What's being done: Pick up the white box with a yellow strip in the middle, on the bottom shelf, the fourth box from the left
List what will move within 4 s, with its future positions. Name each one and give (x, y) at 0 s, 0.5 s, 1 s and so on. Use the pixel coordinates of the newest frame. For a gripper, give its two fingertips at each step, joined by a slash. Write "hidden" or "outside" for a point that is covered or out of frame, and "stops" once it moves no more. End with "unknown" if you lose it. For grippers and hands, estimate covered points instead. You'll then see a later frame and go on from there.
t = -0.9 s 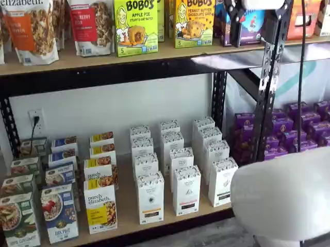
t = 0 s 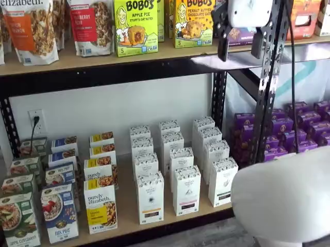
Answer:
gripper: (224, 56)/(254, 54) (208, 79)/(237, 75) (194, 101)/(222, 97) (183, 126)/(210, 120) (171, 141)/(196, 134) (160, 155)/(184, 150) (153, 172)/(175, 167) (154, 183)/(175, 177) (152, 191)/(172, 185)

